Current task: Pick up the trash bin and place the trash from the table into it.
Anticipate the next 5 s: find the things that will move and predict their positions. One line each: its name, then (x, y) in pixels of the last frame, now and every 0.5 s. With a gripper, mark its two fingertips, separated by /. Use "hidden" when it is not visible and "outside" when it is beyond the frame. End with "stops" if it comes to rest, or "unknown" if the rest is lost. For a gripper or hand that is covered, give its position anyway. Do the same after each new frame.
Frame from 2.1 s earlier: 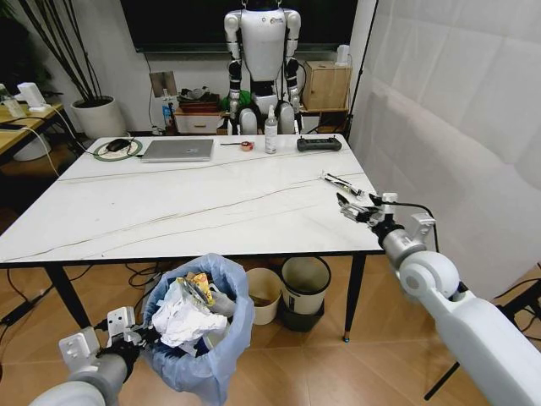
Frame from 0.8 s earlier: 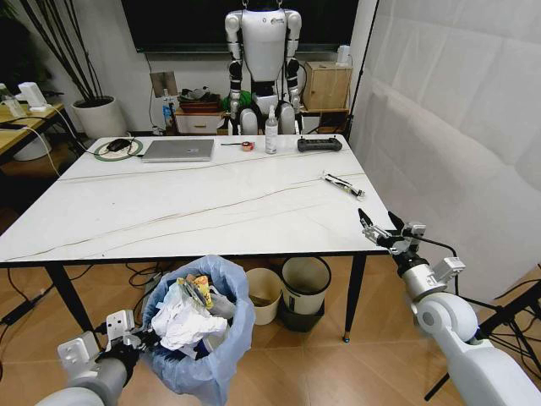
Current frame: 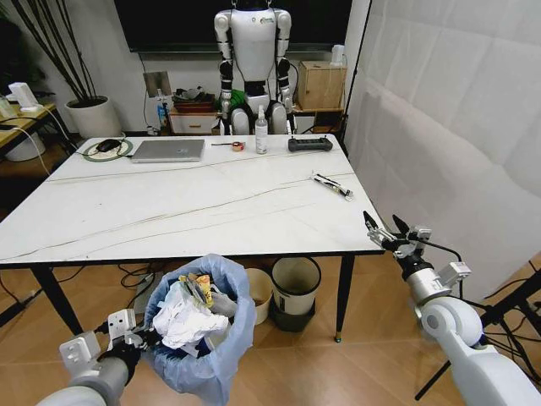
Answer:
trash bin with blue liner: (200, 327) (200, 327) (200, 331) (199, 337) (196, 338) (194, 339) stops
long black and white wrapper: (331, 186) (325, 186) (316, 186) (311, 186) (311, 186) (311, 186) (311, 186) (311, 186) (311, 186) (311, 186) (295, 191)
robot's left gripper: (159, 317)/(159, 317) (160, 317)/(160, 317) (160, 319)/(160, 319) (158, 328)/(158, 328) (153, 331)/(153, 331) (151, 334)/(151, 334) stops
robot's right gripper: (393, 217)/(368, 215) (395, 216)/(370, 214) (395, 218)/(370, 216) (392, 200)/(364, 203) (368, 181)/(344, 182) (344, 183)/(321, 185) (332, 190)/(311, 192) (335, 192)/(314, 194) (329, 191)/(314, 193) (323, 193)/(319, 194) (321, 194)/(321, 194)

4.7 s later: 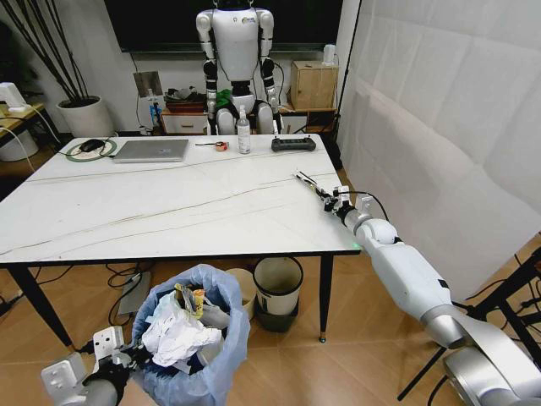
long black and white wrapper: (312, 185) (284, 195) (257, 205) (218, 239) (172, 288) (176, 298) (180, 307) (187, 314) (196, 319) (201, 322) (203, 321)
robot's left gripper: (147, 333)/(147, 333) (147, 333)/(148, 332) (151, 328)/(152, 327) (154, 329)/(154, 329) (154, 329)/(154, 329) (154, 331)/(154, 331) (154, 331)/(154, 331) (153, 331)/(154, 331) (153, 330)/(154, 330) (154, 331)/(155, 331) (158, 327)/(158, 327)
robot's right gripper: (321, 195)/(321, 195) (329, 185)/(329, 186) (309, 199)/(309, 199) (238, 270)/(238, 270) (213, 297)/(213, 297) (210, 324)/(210, 324) (217, 323)/(217, 323) (221, 315)/(217, 324) (225, 310)/(217, 328) (238, 274)/(220, 309) (312, 212)/(289, 227)

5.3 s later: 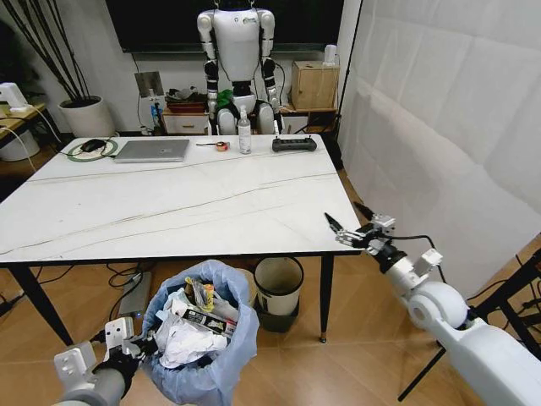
robot's left gripper: (157, 325)/(158, 325) (159, 319)/(159, 319) (160, 321)/(160, 321) (163, 327)/(163, 327) (155, 324)/(156, 324) (157, 316)/(157, 316) (158, 311)/(158, 311) (160, 313)/(160, 313) (162, 324)/(162, 324) (158, 329)/(159, 328) (160, 331)/(160, 331)
robot's right gripper: (352, 205)/(327, 216) (438, 229)/(405, 233) (448, 269)/(413, 271) stops

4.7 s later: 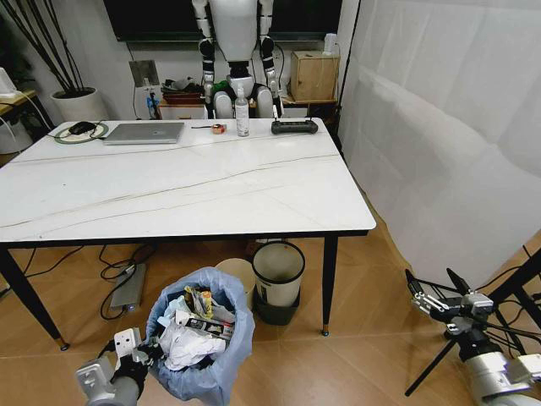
trash bin with blue liner: (200, 336) (202, 337) (204, 339) (203, 340) (203, 341) (204, 343) (205, 347) stops
long black and white wrapper: (205, 325) (206, 326) (208, 328) (208, 329) (208, 330) (208, 331) stops
robot's left gripper: (159, 329)/(159, 329) (160, 332)/(160, 332) (162, 332)/(162, 332) (163, 335)/(163, 335) (165, 337)/(165, 337) (165, 340)/(165, 340) (166, 343)/(166, 343) (167, 345)/(167, 345) (168, 344)/(168, 344) (170, 342)/(170, 342) (171, 341)/(171, 341)

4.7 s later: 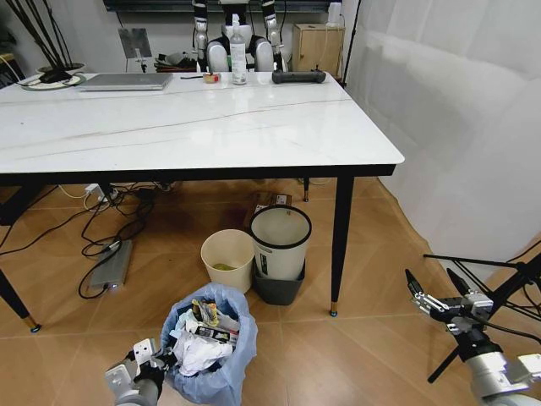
trash bin with blue liner: (209, 346) (208, 345) (208, 344) (206, 338) (204, 332) (210, 343) stops
long black and white wrapper: (212, 332) (212, 332) (212, 332) (210, 326) (208, 320) (211, 325) (206, 327) (210, 327) stops
robot's left gripper: (171, 343)/(171, 343) (170, 341)/(170, 341) (171, 340)/(171, 340) (167, 338)/(168, 338) (168, 332)/(168, 332) (173, 343)/(174, 343) (167, 346)/(167, 346) (164, 346)/(168, 344) (155, 348)/(175, 336) (146, 352)/(177, 335) (136, 349)/(172, 336)

